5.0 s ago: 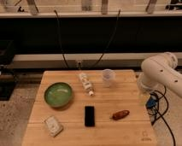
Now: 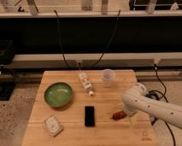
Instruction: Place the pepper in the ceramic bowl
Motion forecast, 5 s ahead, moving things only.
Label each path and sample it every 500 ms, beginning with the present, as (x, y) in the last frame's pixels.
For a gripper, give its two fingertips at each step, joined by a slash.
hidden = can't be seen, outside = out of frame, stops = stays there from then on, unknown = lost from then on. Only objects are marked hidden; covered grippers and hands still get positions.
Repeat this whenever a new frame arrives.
dark red pepper: (120, 115) (118, 114) (116, 113) (114, 112) (112, 110) (110, 109) (108, 108) (106, 107) (104, 106) (102, 105) (100, 104)
robot's right gripper: (132, 125)/(120, 108) (132, 125)/(119, 108) (131, 126)/(119, 109) (129, 124)/(120, 112) (127, 121)/(121, 114) (125, 120)/(122, 115) (124, 117)/(122, 115) (121, 112)/(119, 110) (115, 108)/(113, 106) (110, 106)/(109, 104) (105, 103)/(103, 102)

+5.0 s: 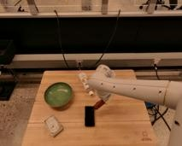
dark red pepper: (100, 104) (97, 103) (93, 102) (90, 102) (87, 101) (83, 100) (80, 100) (77, 99) (73, 98) (70, 98) (67, 97)
robot's right gripper: (105, 103)/(103, 102) (98, 101)/(96, 99) (91, 98)/(89, 97) (85, 96)/(83, 95) (80, 95)/(79, 94) (78, 95)/(76, 94) (76, 94)/(75, 93) (75, 94)/(74, 93) (75, 94)/(73, 93) (74, 94)/(72, 93) (75, 96)/(70, 92)

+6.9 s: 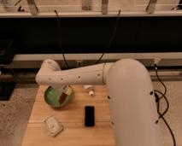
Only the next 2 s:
dark red pepper: (63, 98) (60, 97) (58, 97) stops
robot's right gripper: (68, 95)/(67, 94) (66, 94)/(65, 93) (64, 94)/(63, 93) (64, 95)/(62, 94) (67, 97)/(57, 92)

